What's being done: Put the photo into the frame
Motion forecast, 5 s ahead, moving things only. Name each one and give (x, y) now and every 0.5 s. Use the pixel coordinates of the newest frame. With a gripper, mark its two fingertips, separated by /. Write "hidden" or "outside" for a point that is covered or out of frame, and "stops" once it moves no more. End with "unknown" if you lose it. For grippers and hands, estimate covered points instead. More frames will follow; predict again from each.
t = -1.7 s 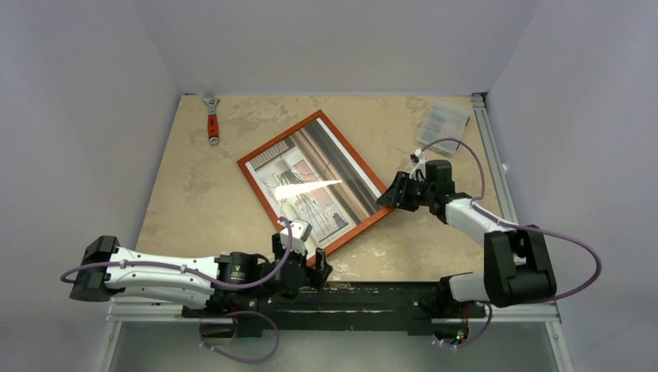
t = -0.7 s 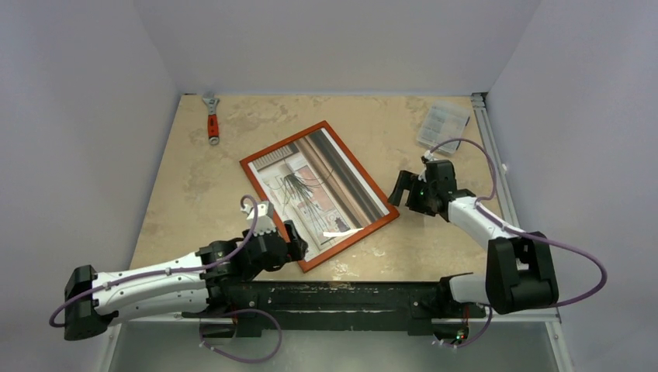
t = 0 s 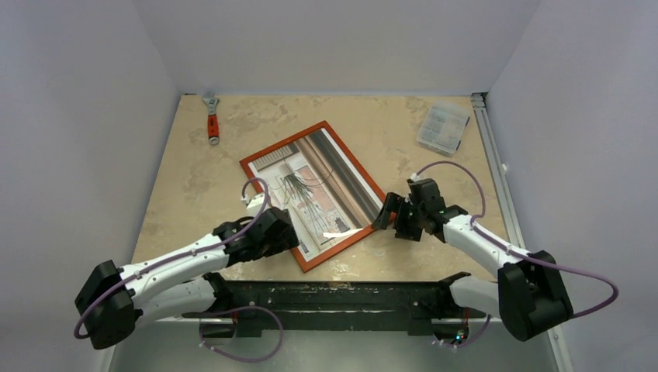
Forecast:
red-brown picture frame with plant photo: (318, 190) (310, 185) (306, 182) (310, 184) (325, 191) (331, 193) (325, 199) (325, 195) (329, 187) stops
robot's left gripper: (270, 247)/(295, 238) (289, 211)/(318, 208) (277, 218)/(307, 216) (274, 223)/(303, 223) (272, 228)/(302, 227) (277, 228)/(306, 227) (268, 224)/(297, 221) (247, 235)/(275, 225) (252, 233)/(279, 222) (251, 222)/(278, 214) (263, 225)/(290, 220)
robot's right gripper: (373, 226)/(393, 234) (361, 215)/(378, 221) (365, 200)/(374, 201) (375, 195)/(383, 195) (395, 198)/(406, 201) (388, 219)/(399, 220) (390, 208)/(391, 208) (394, 183)/(396, 183) (392, 189)/(396, 189) (383, 204)/(408, 207) (372, 192)/(396, 195)

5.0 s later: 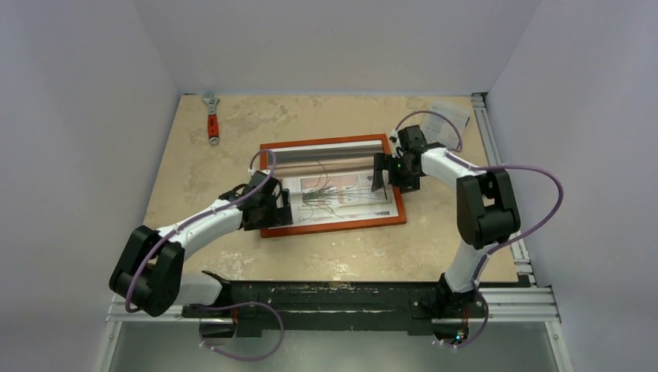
red-brown picture frame with plant photo: (328, 183) (330, 182) (332, 182) (332, 182) (332, 182) (328, 186) (325, 196) (328, 202) (332, 201) stops
robot's left gripper: (264, 227)/(291, 222) (298, 248)/(326, 248) (307, 255)/(335, 254) (284, 221)/(311, 215) (281, 210)/(309, 204) (276, 206)/(304, 200) (268, 205)/(296, 198) (262, 230)/(287, 218) (279, 212)/(302, 202) (273, 208)/(297, 198) (233, 189)/(260, 183)
robot's right gripper: (371, 190)/(395, 192) (363, 154)/(387, 153) (366, 146)/(394, 146) (384, 205)/(410, 213) (363, 212)/(384, 218) (368, 206)/(377, 207) (376, 197)/(378, 196) (370, 200)/(391, 202) (365, 200)/(384, 206) (370, 198)/(389, 204) (398, 181)/(420, 185)

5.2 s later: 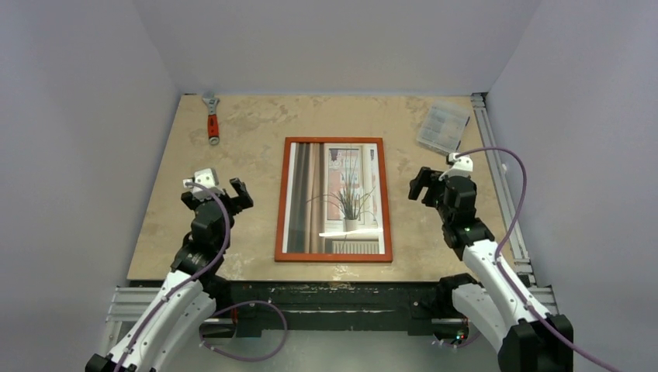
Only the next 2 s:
robot's left gripper: (211, 192)/(241, 183) (201, 195)/(230, 186) (206, 179)/(234, 172) (209, 173)/(238, 168) (209, 173)/(238, 169)
robot's right gripper: (412, 181)/(436, 184) (422, 195)/(446, 198) (423, 175)/(451, 181) stops

